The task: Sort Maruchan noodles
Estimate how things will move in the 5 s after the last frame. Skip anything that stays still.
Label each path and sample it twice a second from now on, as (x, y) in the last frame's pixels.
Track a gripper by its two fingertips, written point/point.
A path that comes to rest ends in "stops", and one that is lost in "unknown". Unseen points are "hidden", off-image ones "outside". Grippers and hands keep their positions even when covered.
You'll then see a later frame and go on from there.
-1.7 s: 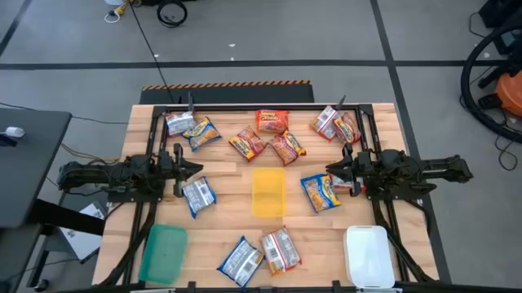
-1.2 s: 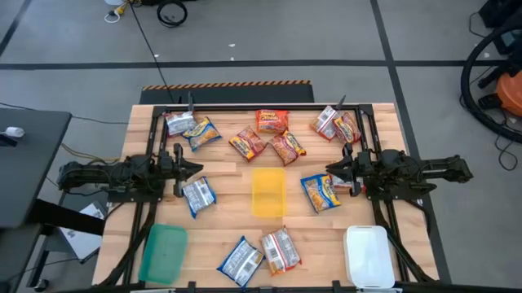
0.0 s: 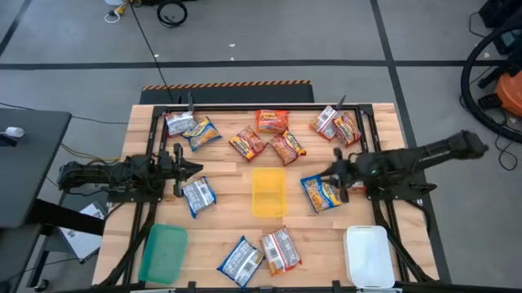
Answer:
blue noodle packet: (321, 193) (321, 193) (321, 193) (307, 196) (290, 199) (275, 203) (270, 206) (264, 210) (264, 194) (264, 181) (263, 181)
yellow plastic container: (268, 192) (268, 192) (268, 192) (268, 192) (268, 192) (268, 193) (264, 197) (260, 201) (260, 198) (260, 195) (261, 187)
robot's left gripper: (204, 166)/(204, 168) (204, 166)/(204, 168) (204, 166)/(204, 168) (204, 166)/(204, 168) (204, 166)/(204, 168) (204, 166)/(204, 168) (204, 166)/(204, 168) (204, 167)/(204, 168) (209, 179)/(209, 181) (224, 185)/(224, 187) (242, 182)/(242, 184)
robot's right gripper: (316, 183)/(315, 179) (321, 210)/(320, 204) (324, 213)/(323, 202) (324, 207)/(324, 206) (309, 200)/(309, 200) (280, 205)/(280, 204) (278, 208)/(278, 208) (267, 210)/(266, 209) (263, 192)/(263, 191) (266, 185)/(266, 185) (263, 177)/(263, 176)

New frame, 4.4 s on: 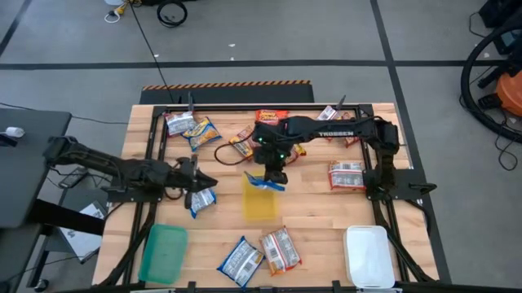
yellow plastic container: (260, 196) (261, 188) (262, 181) stops
robot's left gripper: (220, 183)/(220, 184) (239, 184)/(239, 186) (248, 172)/(248, 178) (249, 170)/(250, 181) (238, 192)/(238, 203) (240, 191)/(240, 202) (239, 187)/(239, 199) (237, 188)/(237, 200) (237, 188)/(237, 200) (209, 198)/(211, 208) (203, 203)/(205, 212)
robot's right gripper: (266, 183)/(266, 183) (265, 180)/(265, 179) (261, 171)/(260, 170) (261, 174)/(260, 172) (262, 194)/(260, 188) (265, 199)/(261, 193) (262, 192)/(262, 191) (255, 175)/(255, 175) (257, 163)/(257, 163) (267, 184)/(267, 183) (291, 197)/(291, 193)

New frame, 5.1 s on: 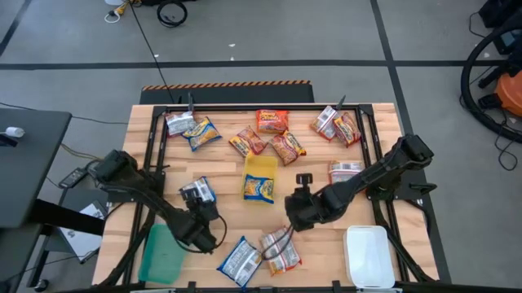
blue noodle packet with white label: (199, 196) (198, 192) (229, 186) (243, 184) (254, 182) (255, 186) (253, 185) (255, 177) (255, 177) (254, 174) (253, 173)
robot's left gripper: (202, 201)/(204, 209) (199, 196)/(201, 200) (228, 182)/(228, 183) (256, 169)/(256, 170) (253, 177)/(252, 179) (241, 176)/(240, 184) (231, 181)/(232, 189) (230, 190)/(231, 197) (235, 191)/(236, 198) stops
robot's right gripper: (293, 201)/(293, 195) (299, 205)/(298, 195) (301, 216)/(299, 206) (305, 219)/(303, 209) (303, 217)/(301, 207) (280, 208)/(280, 197) (255, 208)/(253, 198) (257, 197)/(256, 188) (257, 196)/(256, 187) (257, 195)/(256, 187) (256, 188)/(256, 188)

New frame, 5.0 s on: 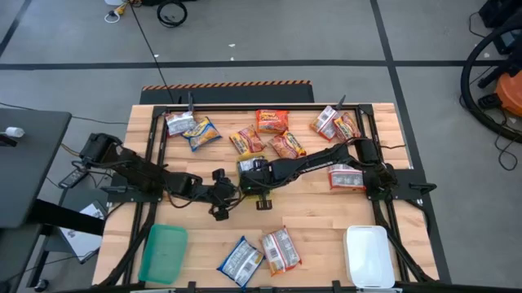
blue noodle packet: (254, 181) (252, 168) (253, 176) (255, 184) (256, 190) stops
robot's left gripper: (237, 192)/(238, 199) (233, 193)/(234, 200) (232, 192)/(232, 199) (227, 190)/(228, 198) (219, 185)/(219, 192) (217, 180)/(218, 188) (216, 182)/(217, 190) (213, 182)/(214, 189) (195, 147)/(201, 155) (190, 141)/(197, 149) (207, 151)/(208, 152)
robot's right gripper: (256, 188)/(256, 188) (255, 169)/(255, 169) (256, 195)/(256, 195) (256, 189)/(255, 183) (256, 186)/(255, 178) (255, 186)/(254, 181) (249, 181)/(249, 180) (253, 181)/(253, 180) (259, 179)/(258, 172) (281, 195)/(281, 187) (282, 194)/(282, 186)

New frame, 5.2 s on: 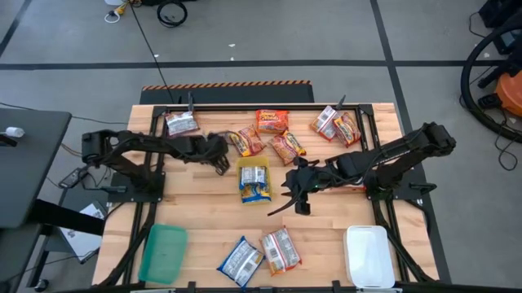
blue noodle packet: (210, 146) (222, 157) (222, 157) (222, 157) (226, 158) (254, 162) (255, 165) stops
robot's left gripper: (220, 157)/(221, 157) (224, 169)/(227, 178) (223, 165)/(222, 176) (216, 168)/(216, 171) (225, 154)/(225, 155) (245, 152)/(245, 152) (250, 154)/(251, 154) (247, 153)/(247, 153) (247, 168)/(250, 175) (251, 181)/(253, 189) (253, 178)/(254, 185)
robot's right gripper: (282, 194)/(282, 186) (278, 196)/(278, 187) (283, 196)/(283, 188) (285, 196)/(285, 188) (287, 186)/(286, 177) (288, 187)/(288, 179) (291, 192)/(291, 184) (292, 193)/(292, 184) (291, 191)/(291, 183) (290, 190)/(290, 182) (294, 198)/(294, 190)

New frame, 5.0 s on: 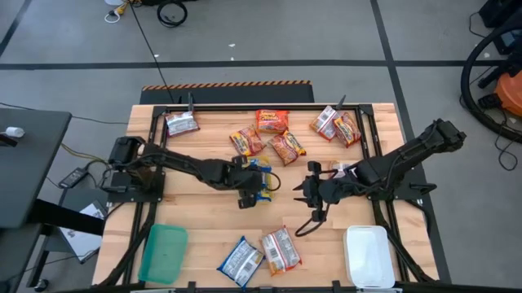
blue noodle packet with white label: (241, 261) (241, 261) (241, 261) (241, 261) (242, 261) (244, 256) (246, 248) (257, 189) (256, 142) (251, 137) (250, 142)
robot's left gripper: (253, 178)/(254, 185) (254, 167)/(254, 168) (256, 165)/(257, 171) (240, 254)/(239, 262) (234, 275)/(229, 287) (237, 264)/(233, 272) (239, 257)/(239, 258) (255, 187)/(255, 187) (249, 128)/(250, 128) (242, 142)/(242, 142) (240, 138)/(240, 138)
robot's right gripper: (294, 198)/(294, 190) (295, 199)/(294, 190) (289, 204)/(287, 195) (284, 223)/(282, 214) (290, 223)/(290, 214) (291, 224)/(292, 215) (293, 230)/(293, 221) (290, 215)/(291, 207) (281, 170)/(283, 164) (267, 146)/(269, 140) (260, 168)/(260, 162)

